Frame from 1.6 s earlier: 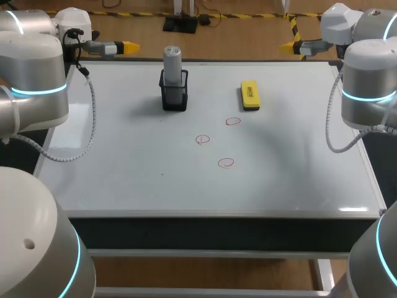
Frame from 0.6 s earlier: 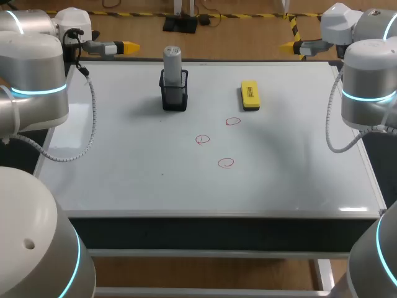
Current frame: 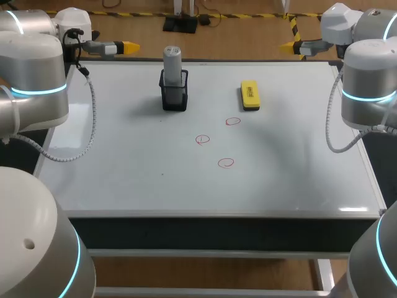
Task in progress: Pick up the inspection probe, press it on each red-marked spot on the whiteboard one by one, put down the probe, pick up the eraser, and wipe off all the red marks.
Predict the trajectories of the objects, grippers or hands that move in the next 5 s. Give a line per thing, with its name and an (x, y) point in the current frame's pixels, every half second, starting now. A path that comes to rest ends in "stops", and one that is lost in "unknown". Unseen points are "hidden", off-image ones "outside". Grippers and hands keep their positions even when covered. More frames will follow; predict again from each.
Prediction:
grey cylindrical inspection probe: (173, 75) (173, 75) (173, 75) (173, 75) (173, 75) (173, 75) (173, 75) (173, 76) (173, 75) (172, 71) (171, 66)
robot's left gripper: (117, 39) (117, 39) (118, 39) (146, 54) (162, 60) (178, 63) (181, 63) (184, 64) (184, 65) (181, 62) (179, 51)

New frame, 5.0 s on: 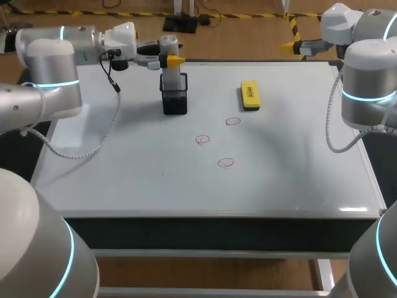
grey cylindrical inspection probe: (171, 66) (165, 54) (155, 47) (130, 62) (113, 77) (103, 84) stops
robot's left gripper: (179, 51) (179, 35) (163, 29) (137, 45) (117, 61) (109, 66) stops
robot's right gripper: (300, 33) (300, 33) (300, 33) (300, 33) (300, 33) (300, 33) (287, 42) (257, 54) (248, 55) (246, 58) (246, 69)

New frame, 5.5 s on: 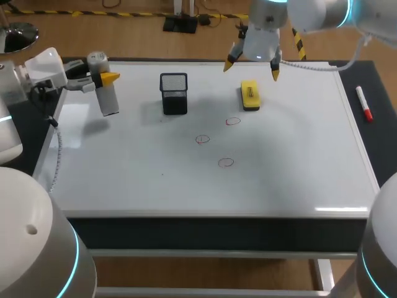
grey cylindrical inspection probe: (103, 84) (103, 84) (103, 84) (103, 84) (103, 84) (103, 84) (103, 84) (103, 84) (104, 84) (114, 87) (150, 94)
yellow whiteboard eraser: (250, 95) (250, 95) (250, 95) (250, 95) (261, 90) (273, 84) (284, 79) (303, 82) (308, 83) stops
robot's left gripper: (109, 66) (108, 66) (109, 66) (108, 66) (108, 66) (108, 66) (108, 66) (108, 66) (108, 66) (120, 71) (162, 79)
robot's right gripper: (251, 76) (251, 86) (252, 92) (249, 93) (253, 91) (261, 81) (287, 76) (307, 80) (310, 81) stops

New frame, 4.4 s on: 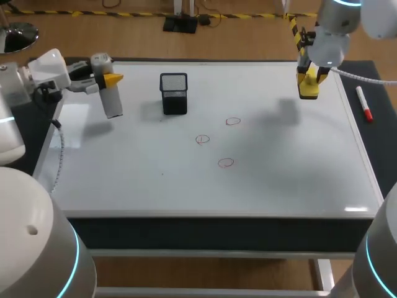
grey cylindrical inspection probe: (107, 86) (143, 92) (179, 99) (197, 104) (200, 107) (201, 109) (202, 111) (202, 111) (197, 109) (169, 101) (130, 105)
robot's left gripper: (113, 68) (154, 79) (191, 83) (205, 87) (208, 92) (210, 95) (211, 97) (212, 98) (210, 95) (177, 87) (136, 90)

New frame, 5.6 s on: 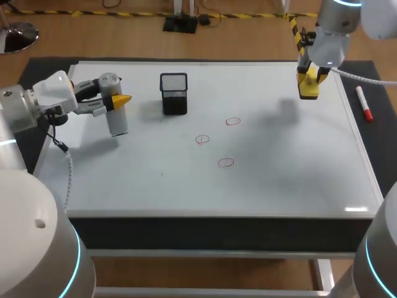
yellow whiteboard eraser: (308, 83) (282, 97) (255, 111) (224, 123) (202, 131) (199, 137) (198, 140) (207, 138) (213, 129) (215, 113) (258, 96)
robot's right gripper: (310, 81) (296, 86) (258, 106) (225, 120) (200, 128) (197, 135) (199, 138) (208, 137) (214, 132) (216, 110) (259, 92)

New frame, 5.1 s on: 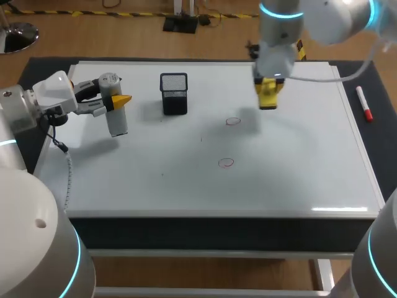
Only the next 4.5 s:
grey cylindrical inspection probe: (114, 104) (116, 104) (118, 104) (127, 103) (168, 99) (206, 94) (226, 90) (234, 90) (239, 92) (239, 94)
yellow whiteboard eraser: (267, 93) (284, 94) (302, 94) (316, 94) stops
robot's left gripper: (120, 87) (120, 87) (120, 87) (133, 87) (179, 83) (217, 79) (237, 74) (249, 74) (249, 77) (250, 81)
robot's right gripper: (269, 90) (310, 91) (318, 92) stops

